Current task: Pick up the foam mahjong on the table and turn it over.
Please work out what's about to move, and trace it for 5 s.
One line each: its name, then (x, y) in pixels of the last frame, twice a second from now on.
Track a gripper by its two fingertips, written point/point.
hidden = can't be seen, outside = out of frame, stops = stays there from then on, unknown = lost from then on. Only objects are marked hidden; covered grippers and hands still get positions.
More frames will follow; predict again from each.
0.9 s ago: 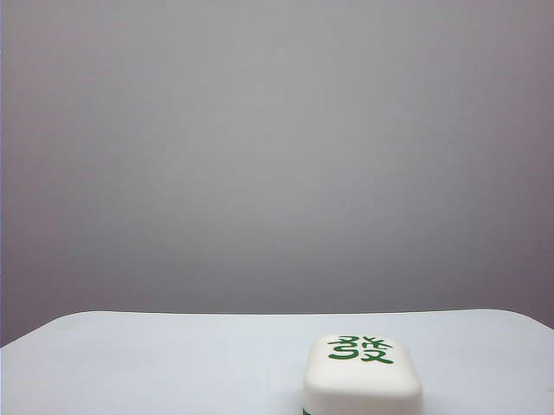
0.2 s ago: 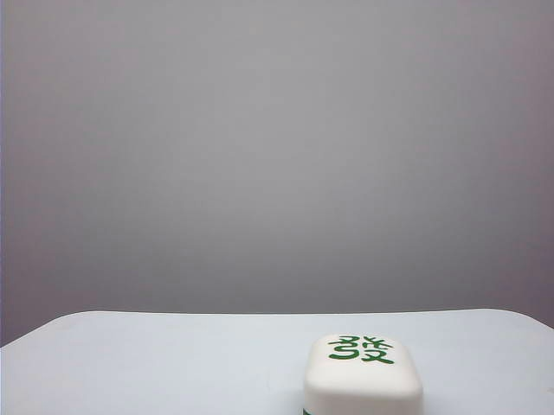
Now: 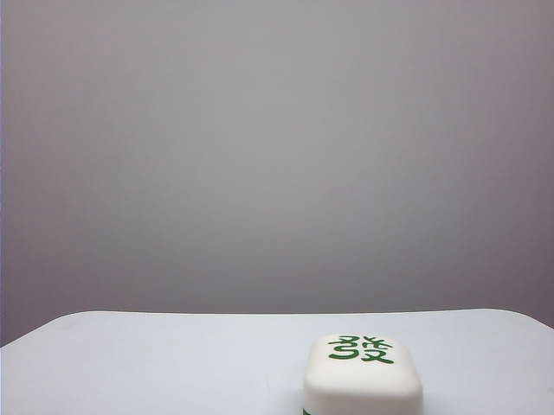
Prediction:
green and white foam mahjong tile: (363, 385) (363, 385) (363, 385) (362, 384) (364, 364) (462, 300) (516, 319) (484, 351) (463, 359) (459, 361) (459, 361)
robot's left gripper: outside (2, 91)/(2, 91) (75, 150)/(75, 150) (118, 144)/(118, 144) (121, 142)/(121, 142) (121, 142)/(121, 142) (121, 142)/(121, 142) (123, 141)/(123, 141) (123, 140)/(123, 140) (105, 134)/(105, 134) (103, 131)/(103, 131)
robot's right gripper: outside (469, 233)/(475, 236) (386, 309)/(429, 350) (362, 344)/(415, 390) (382, 363)/(389, 368) (481, 278)/(487, 277) (522, 289)/(526, 285) (455, 358)/(459, 353) (313, 316)/(345, 314) (387, 201)/(391, 202) (489, 195)/(493, 196)

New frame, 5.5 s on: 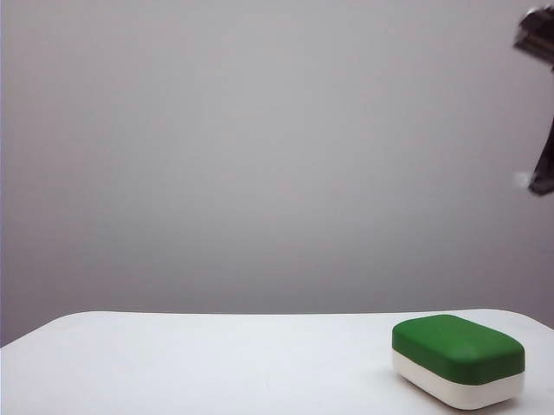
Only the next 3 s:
robot's right gripper: (534, 186)/(539, 188) outside outside outside outside outside outside

